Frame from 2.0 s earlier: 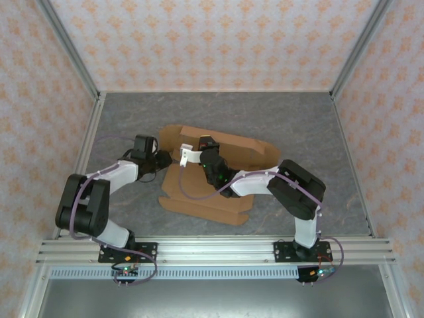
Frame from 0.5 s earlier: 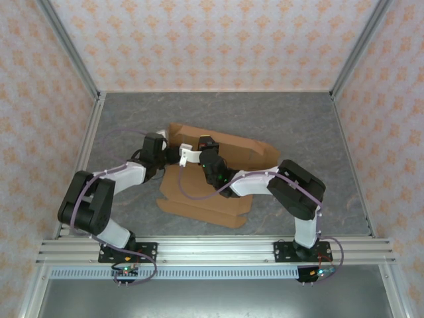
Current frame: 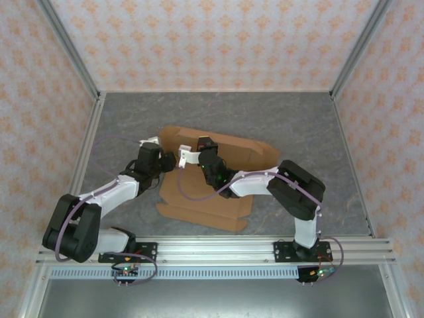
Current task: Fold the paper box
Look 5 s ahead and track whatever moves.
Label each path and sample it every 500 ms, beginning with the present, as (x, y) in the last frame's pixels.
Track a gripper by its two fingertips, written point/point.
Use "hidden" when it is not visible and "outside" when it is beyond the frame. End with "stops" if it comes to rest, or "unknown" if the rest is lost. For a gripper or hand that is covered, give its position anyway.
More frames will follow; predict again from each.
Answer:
brown cardboard box: (213, 176) (211, 172) (212, 169) (213, 164) (215, 160) (216, 162) (216, 165) (217, 166) (221, 164) stops
robot's left gripper: (162, 159)/(172, 157) (165, 166)/(175, 164) (167, 160)/(178, 158) (167, 156)/(177, 155) (169, 152)/(180, 151) (174, 142)/(185, 142) (174, 148)/(185, 148) (176, 152)/(183, 152) (184, 151)/(190, 152) (188, 153)/(193, 154) (192, 154)/(198, 154)
robot's right gripper: (202, 137)/(202, 137) (200, 133)/(200, 133) (200, 134)/(200, 133) (203, 124)/(203, 124) (206, 117)/(206, 117) (210, 118)/(210, 117) (209, 121)/(209, 121) (209, 120)/(210, 119) stops

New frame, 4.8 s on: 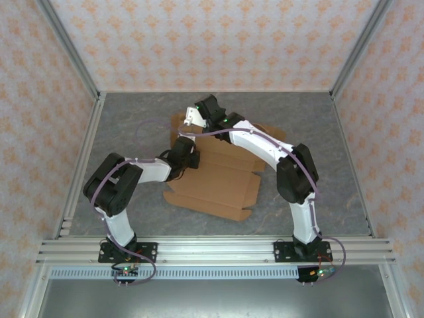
brown cardboard box: (221, 164) (220, 164) (220, 164) (218, 165) (216, 162) (215, 168) (214, 164) (217, 144) (218, 145) (220, 145) (221, 144)
robot's left gripper: (191, 154)/(197, 155) (192, 154)/(199, 155) (192, 153)/(200, 154) (191, 154)/(199, 155) (175, 149)/(183, 150) (156, 149)/(164, 148) (151, 150)/(159, 147) (150, 147)/(158, 145) (151, 146)/(159, 144) (153, 142)/(163, 139) (154, 131)/(165, 129)
robot's right gripper: (211, 117)/(211, 117) (211, 117)/(211, 116) (211, 116)/(211, 116) (212, 116)/(212, 116) (211, 116)/(211, 115) (210, 122)/(210, 122) (202, 122)/(202, 122) (203, 114)/(203, 114) (203, 120)/(203, 120) (207, 116)/(207, 116) (209, 114)/(209, 114)

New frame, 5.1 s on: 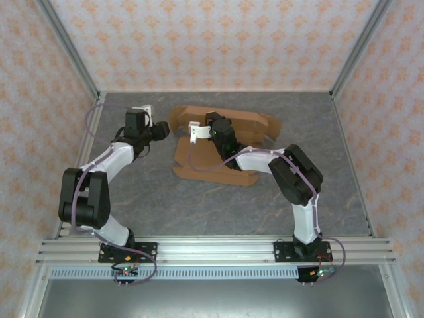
robot's left gripper: (154, 129)/(166, 127) (164, 122)/(176, 122) (169, 120)/(181, 121) (163, 121)/(173, 122) (171, 114)/(173, 115) (173, 119)/(174, 119) (178, 122)/(178, 122) (177, 121)/(177, 121) (176, 116)/(176, 116) stops

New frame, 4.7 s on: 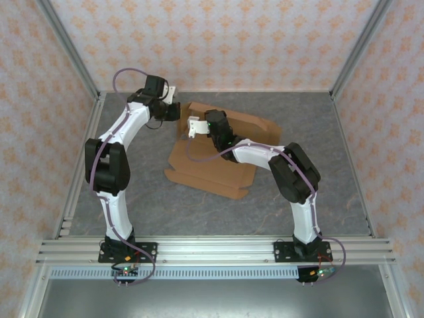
brown cardboard box: (219, 148) (220, 148) (220, 148) (219, 148) (218, 148) (218, 149) (219, 149) (219, 151) (220, 153) (220, 156) (220, 157)
robot's left gripper: (178, 115)/(179, 115) (178, 120)/(179, 120) (179, 124)/(182, 124) (181, 134)/(186, 133) (150, 125)/(165, 124) (158, 122)/(173, 127) (177, 119)/(186, 127) (177, 122)/(186, 129) (180, 129)/(186, 133) (179, 136)/(185, 140) (177, 138)/(184, 143)

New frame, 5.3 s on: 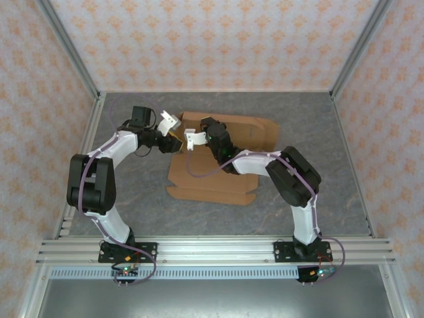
robot's left gripper: (177, 139)/(183, 144) (178, 146)/(182, 150) (177, 144)/(181, 150) (159, 128)/(168, 134) (170, 118)/(182, 125) (176, 130)/(185, 138) (178, 136)/(183, 141) (180, 139)/(184, 142) (165, 133)/(172, 137) (164, 121)/(174, 127) (178, 128)/(184, 134)

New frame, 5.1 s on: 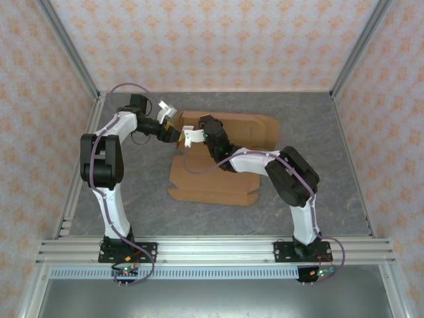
brown cardboard box: (221, 157) (222, 158) (223, 158) (223, 153) (224, 148) (224, 146) (223, 145) (223, 144) (223, 142) stops
robot's left gripper: (178, 131)/(184, 136) (178, 136)/(182, 140) (175, 137)/(180, 143) (178, 134)/(183, 140) (180, 130)/(186, 135) (179, 131)/(182, 133) (175, 129)/(180, 130) (170, 122)/(180, 126) (178, 121)/(186, 125) (180, 121)/(188, 125) (181, 119)/(189, 123)

